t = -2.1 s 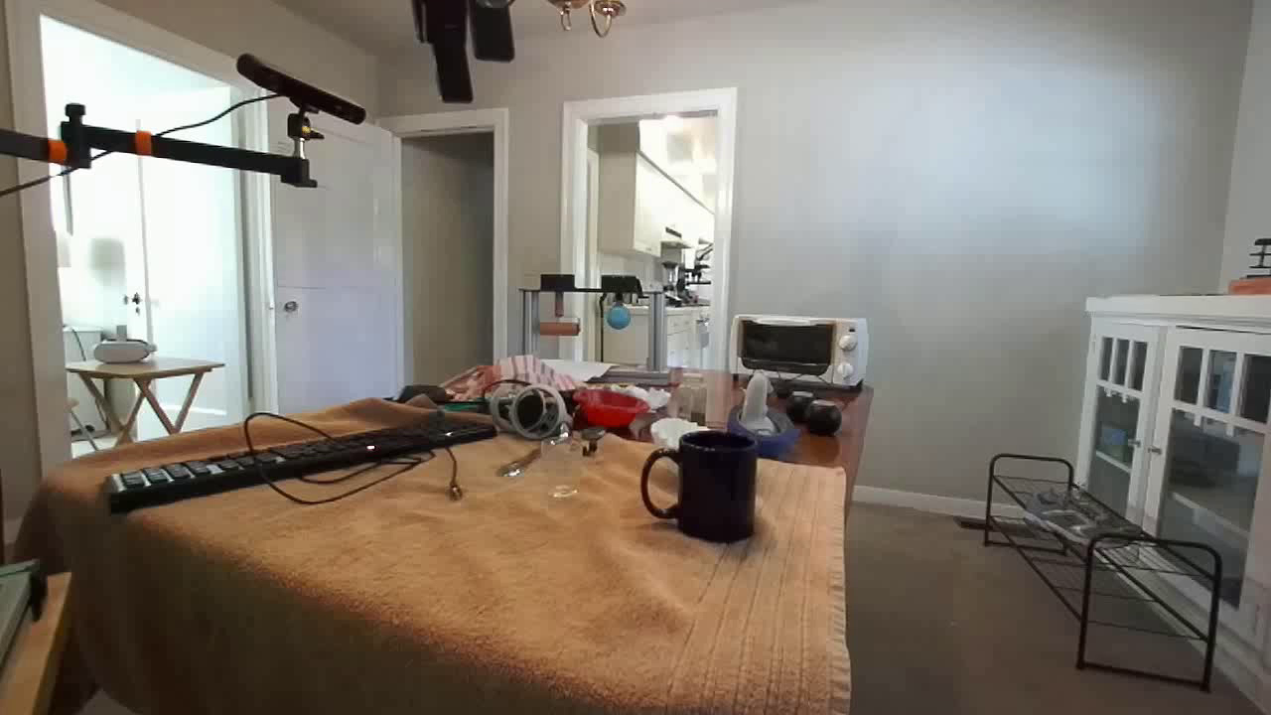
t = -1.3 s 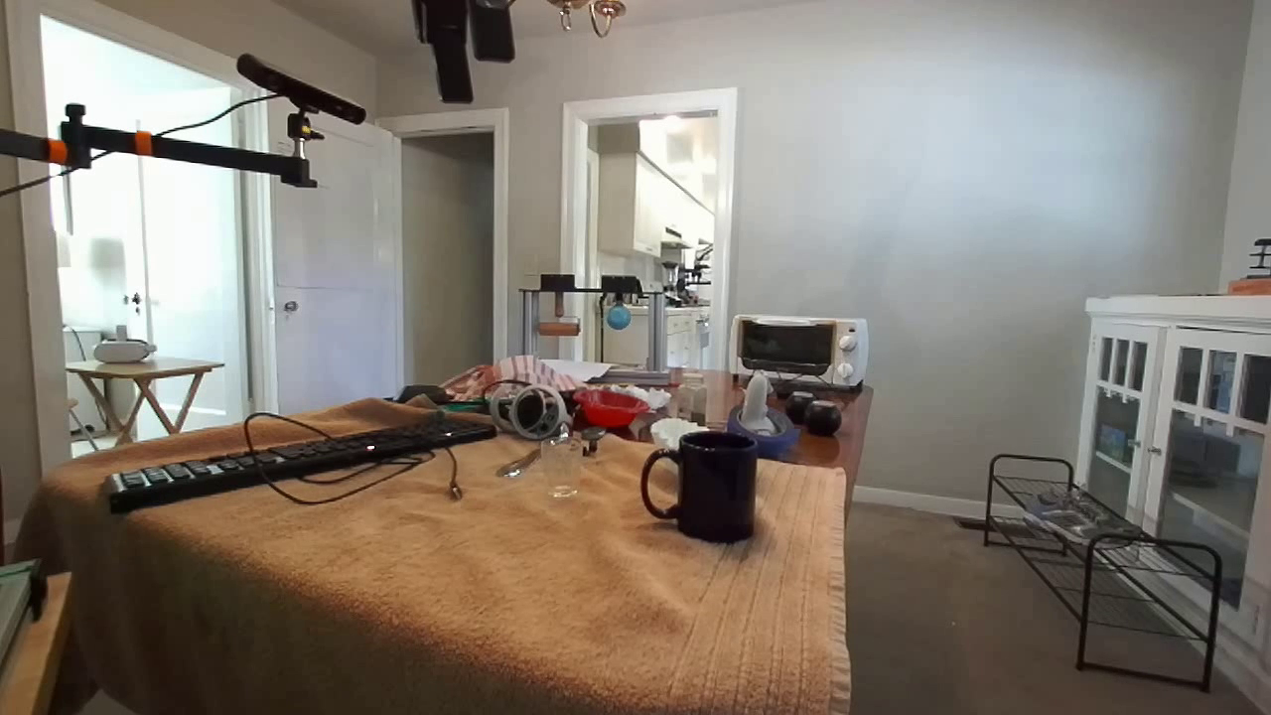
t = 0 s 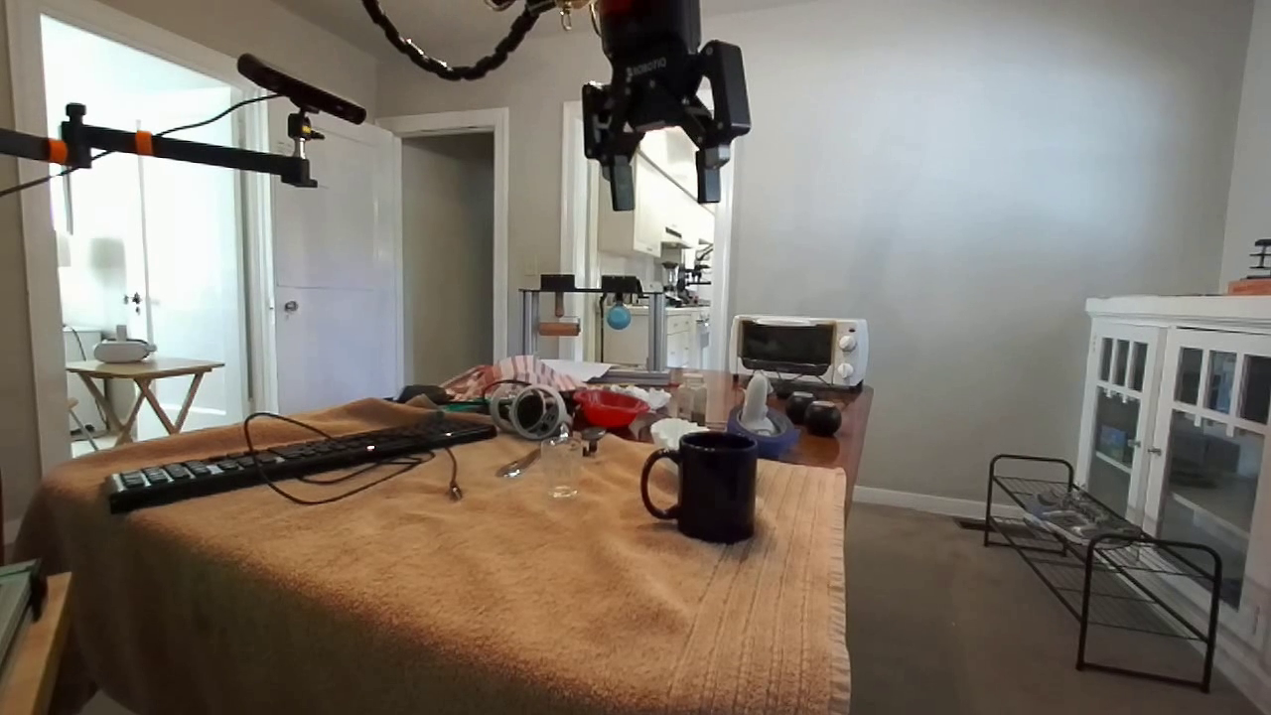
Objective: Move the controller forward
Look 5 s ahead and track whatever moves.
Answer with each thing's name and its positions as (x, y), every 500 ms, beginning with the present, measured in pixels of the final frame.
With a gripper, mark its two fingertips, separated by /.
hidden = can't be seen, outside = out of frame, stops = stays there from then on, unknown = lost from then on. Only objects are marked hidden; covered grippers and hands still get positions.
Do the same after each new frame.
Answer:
gripper: (706, 204)/(626, 212) (712, 206)/(631, 214) (752, 261)/(686, 261) (783, 303)/(726, 296) (800, 314)/(744, 307) (781, 309)/(726, 303) (763, 334)/(710, 327) (751, 381)/(701, 372) (768, 386)/(718, 379) (779, 387)/(729, 380) (767, 391)/(738, 387)

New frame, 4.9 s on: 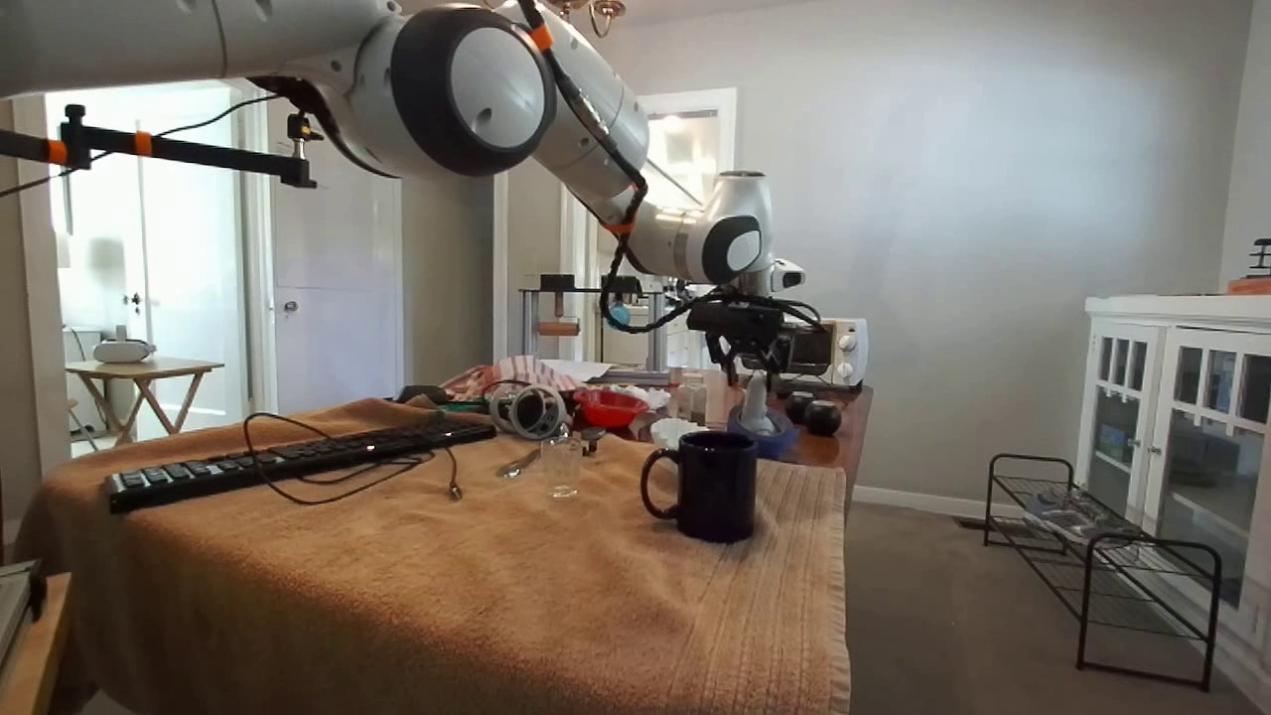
white VR controller with blue ring: (761, 419) (757, 417) (757, 375) (727, 346) (711, 335) (698, 317) (658, 303) (644, 300) (628, 302) (596, 296) (578, 298)
gripper: (771, 390)/(733, 385) (765, 391)/(745, 388) (770, 349)/(749, 347) (723, 309)/(702, 307) (724, 312)/(703, 310) (704, 288)/(684, 290) (664, 271)/(645, 274) (657, 268)/(637, 272) (637, 271)/(619, 275) (609, 259)/(592, 265) (589, 259)/(573, 265)

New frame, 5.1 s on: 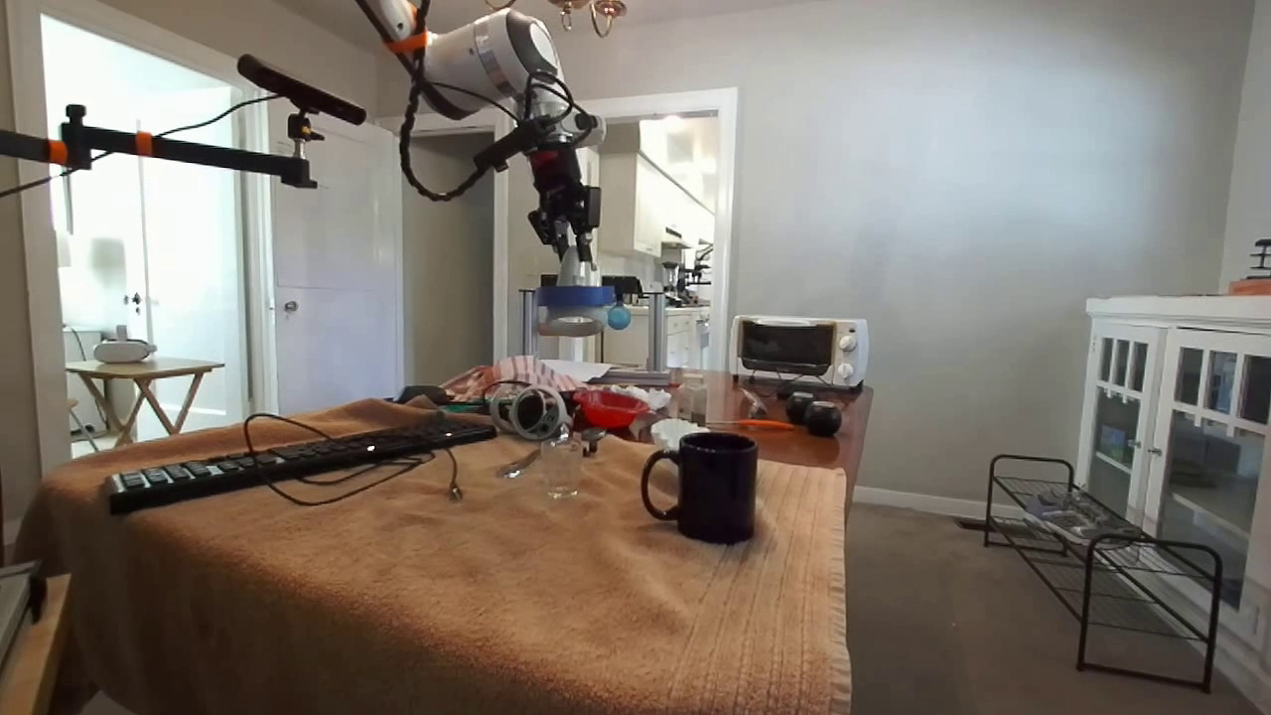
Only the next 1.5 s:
white VR controller with blue ring: (576, 298) (616, 387) (643, 441) (651, 442)
gripper: (589, 260)/(572, 266) (607, 283)/(589, 289) (615, 310)/(596, 315) (613, 320)/(595, 324)

